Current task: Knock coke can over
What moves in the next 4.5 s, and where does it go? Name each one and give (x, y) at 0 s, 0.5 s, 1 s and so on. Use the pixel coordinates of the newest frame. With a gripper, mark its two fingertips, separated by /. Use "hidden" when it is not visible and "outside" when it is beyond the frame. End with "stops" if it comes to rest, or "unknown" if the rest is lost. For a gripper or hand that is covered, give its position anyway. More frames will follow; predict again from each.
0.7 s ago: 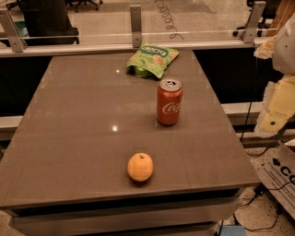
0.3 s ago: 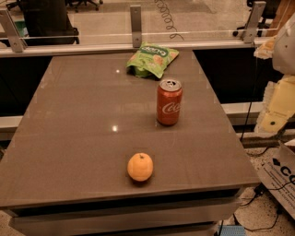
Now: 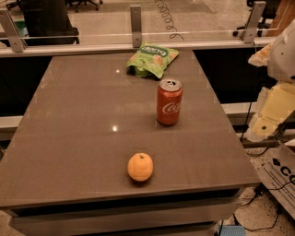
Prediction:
red coke can: (169, 102) (169, 102) (166, 102) (160, 102) (155, 102) (130, 113) (106, 124) (107, 126) stops
robot gripper: (251, 137)/(250, 61) (217, 137)/(222, 71) (190, 136)/(200, 76) (165, 135)/(180, 79) (141, 133)/(161, 83) (123, 127)/(146, 77) (106, 120)/(132, 72) (131, 125)/(150, 75) (162, 123)/(174, 74) (183, 119)/(190, 72)

